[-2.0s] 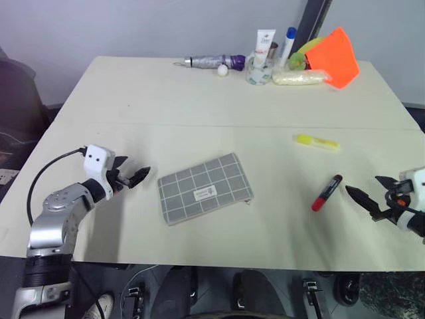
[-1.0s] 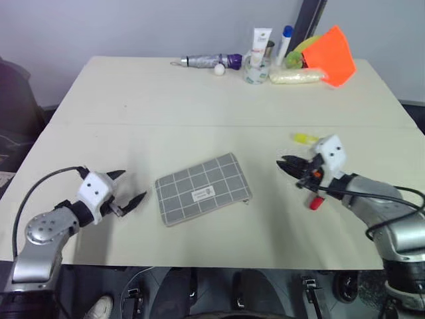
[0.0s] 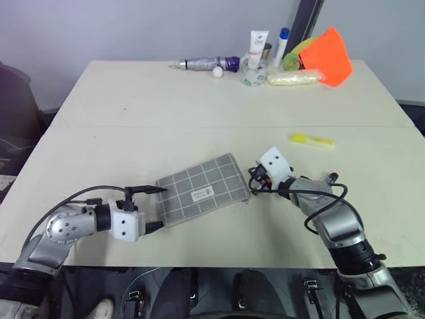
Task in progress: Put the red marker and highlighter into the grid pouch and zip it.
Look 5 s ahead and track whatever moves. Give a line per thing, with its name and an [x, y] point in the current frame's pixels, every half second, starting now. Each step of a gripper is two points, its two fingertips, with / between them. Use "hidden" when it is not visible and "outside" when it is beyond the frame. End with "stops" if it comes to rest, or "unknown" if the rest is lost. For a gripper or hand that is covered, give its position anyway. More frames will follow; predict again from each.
grey grid pouch: [204, 189] [202, 190] [194, 193] [194, 186] [212, 154] [220, 143] [225, 145] [232, 147] [240, 140] [246, 136] [245, 141]
left gripper: [168, 189]/[166, 224] [175, 190]/[170, 224] [178, 193]/[171, 221] [182, 200]/[179, 206] [194, 159]/[197, 163] [204, 150]/[207, 154] [209, 152]/[212, 157] [213, 149]/[216, 154] [224, 148]/[227, 152] [230, 143]/[232, 147] [229, 149]/[231, 154]
right gripper: [248, 171]/[252, 169] [239, 175]/[242, 173] [232, 178]/[236, 176] [236, 173]/[240, 170] [268, 140]/[274, 135] [257, 143]/[275, 132] [256, 134]/[259, 132] [234, 152]/[236, 150] [211, 165]/[214, 161] [224, 167]/[234, 150] [310, 172]/[326, 163]

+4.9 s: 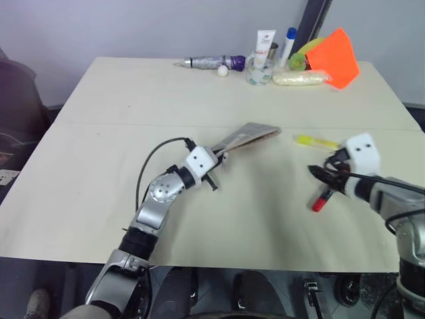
grey grid pouch: [242, 140] [256, 146] [253, 142] [252, 143] [255, 154] [257, 163] [258, 157] [242, 136] [232, 126] [239, 138] [236, 138]
red-capped marker: [326, 192] [330, 195] [335, 170] [303, 156] [286, 165] [267, 174] [256, 161] [236, 141] [226, 133] [232, 145] [229, 146]
left gripper: [226, 148]/[228, 152] [240, 156]/[242, 160] [234, 152]/[237, 156] [233, 152]/[236, 157] [239, 162]/[241, 167] [240, 171]/[242, 175] [235, 161]/[237, 167] [224, 143]/[227, 148] [220, 135]/[223, 138] [224, 146]/[226, 150] [220, 147]/[223, 151]
right gripper: [307, 166]/[325, 159] [318, 193]/[329, 179] [326, 167]/[333, 163] [300, 160]/[307, 154] [285, 168]/[288, 162] [260, 175]/[263, 171] [275, 166]/[287, 138] [293, 152]/[307, 132] [302, 143]/[314, 131] [302, 149]/[312, 134] [303, 158]/[315, 149]

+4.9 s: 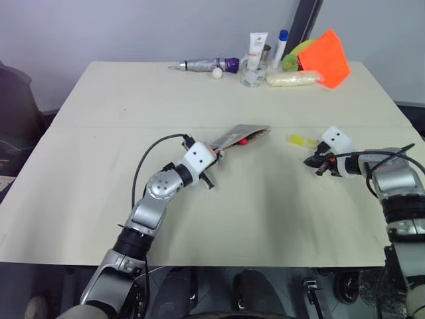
grey grid pouch: [236, 138] [235, 137] [235, 137] [239, 140] [244, 143] [246, 144] [252, 150] [256, 157] [251, 144] [243, 127] [241, 125]
red-capped marker: [229, 146] [228, 146] [228, 147] [232, 148] [237, 149] [245, 148] [261, 151] hidden hidden [257, 114] [255, 110]
yellow highlighter: [311, 144] [314, 143] [312, 144] [294, 156] [273, 162] [273, 159] [282, 158] [274, 162] [259, 144] [250, 120] [249, 115]
left gripper: [220, 147]/[223, 151] [220, 146]/[223, 150] [220, 147]/[223, 151] [222, 148]/[224, 153] [225, 151]/[228, 155] [227, 152]/[230, 156] [234, 159]/[236, 164] [241, 166]/[242, 171] [238, 151]/[240, 155] [230, 132]/[234, 135] [229, 128]/[233, 131]
right gripper: [303, 161]/[314, 153] [301, 144]/[317, 132] [309, 151]/[321, 137] [297, 166]/[304, 153] [278, 173]/[283, 161] [277, 170]/[283, 158] [289, 167]/[293, 156] [279, 170]/[282, 161] [270, 162]/[279, 142] [267, 155]/[282, 125] [241, 153]/[258, 130]

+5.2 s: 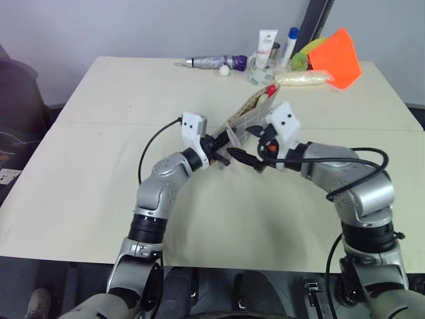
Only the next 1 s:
grey grid pouch: [241, 124] [244, 124] [245, 136]
left gripper: [230, 127]/[235, 130] [231, 128]/[235, 132] [229, 139]/[233, 143]
right gripper: [226, 150]/[245, 130] [240, 136]/[245, 132] [297, 117]/[300, 113]

